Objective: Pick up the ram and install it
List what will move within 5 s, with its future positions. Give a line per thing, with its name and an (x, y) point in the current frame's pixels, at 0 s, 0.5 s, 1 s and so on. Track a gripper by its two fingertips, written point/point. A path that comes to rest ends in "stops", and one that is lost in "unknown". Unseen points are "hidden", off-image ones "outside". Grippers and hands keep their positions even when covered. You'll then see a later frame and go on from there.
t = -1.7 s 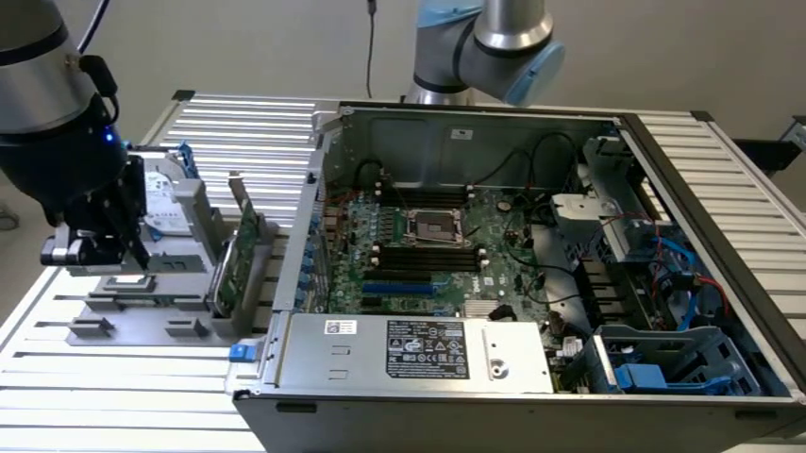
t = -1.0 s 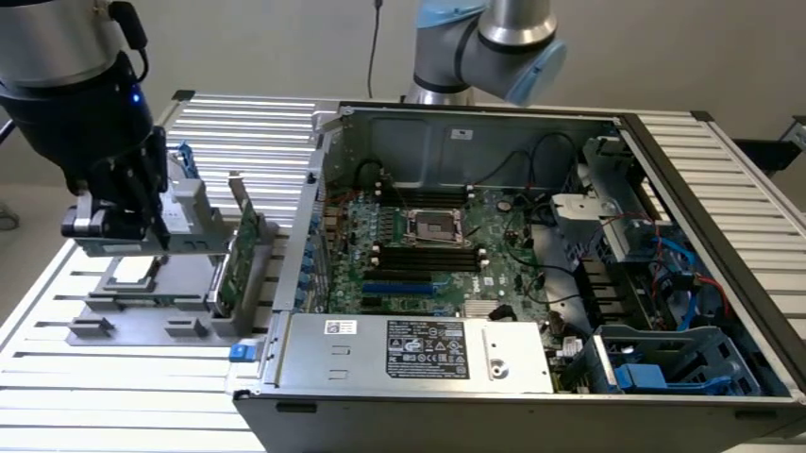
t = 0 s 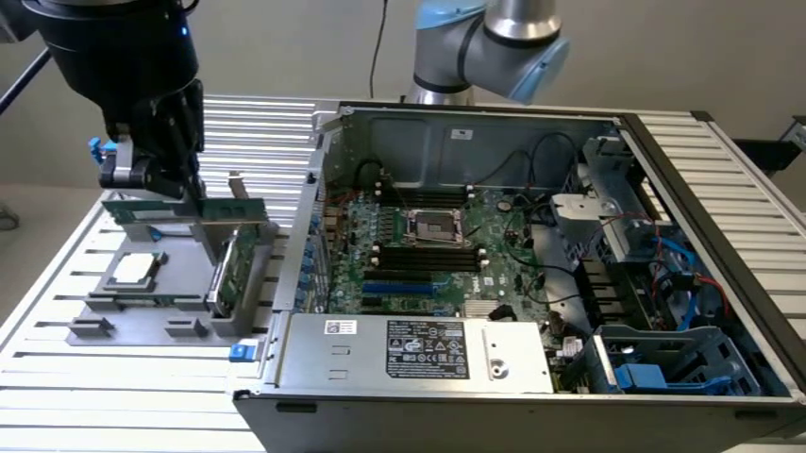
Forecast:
green RAM stick: (186, 211) (208, 200) (233, 193) (260, 192) (287, 191) (312, 190) (341, 190) (368, 190) (393, 190) (408, 191) (422, 191)
gripper: (196, 207)/(195, 210) (217, 192)/(216, 196) (243, 189)/(242, 193) (270, 188)/(270, 192) (298, 188)/(297, 191) (325, 187)/(324, 191) (351, 187)/(351, 190) (378, 185)/(378, 189) (402, 185)/(402, 189) (420, 185)/(421, 188) (429, 187)/(430, 190)

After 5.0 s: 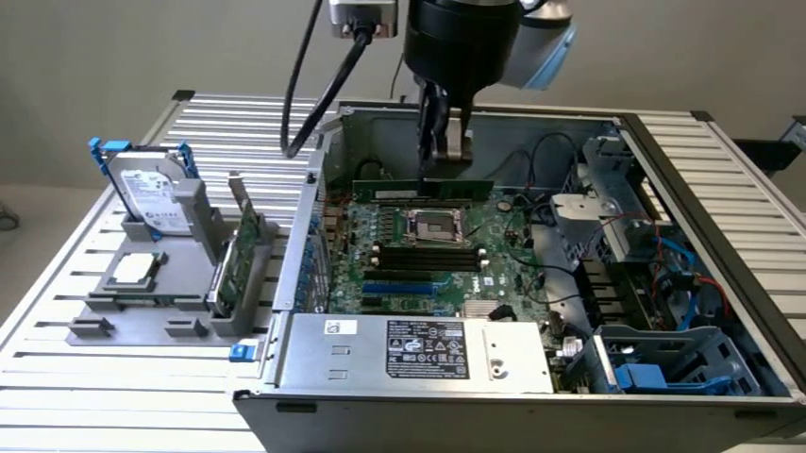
green RAM stick: (422, 191) (427, 193) (433, 195) (438, 196) stops
gripper: (429, 187)/(430, 190) (436, 191)/(437, 194) (441, 192)/(442, 195) stops

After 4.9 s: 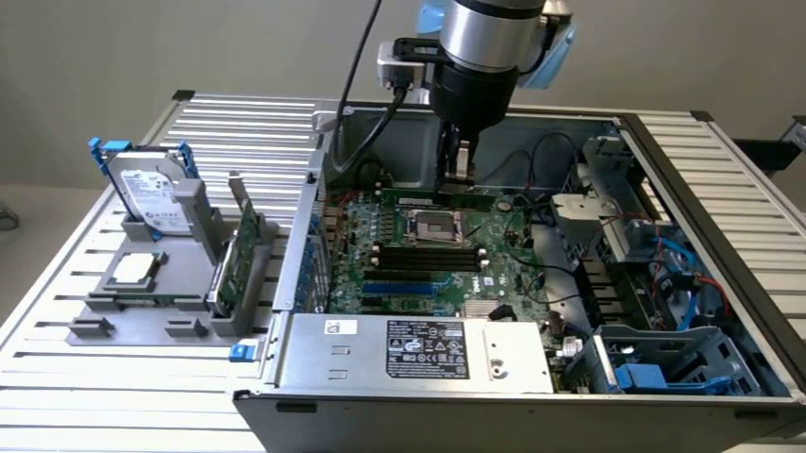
green RAM stick: (438, 201) (438, 203) (437, 204) (437, 209) (436, 218) (435, 225) (434, 232) (433, 238) (432, 243) stops
gripper: (440, 198)/(441, 200) (440, 198)/(441, 200) (440, 199)/(440, 202) (438, 205)/(438, 208) (438, 214)/(438, 217) (437, 224)/(437, 226) (437, 229)/(437, 232) (436, 234)/(436, 237) (435, 239)/(435, 242) (435, 244)/(435, 247) (435, 248)/(436, 251)

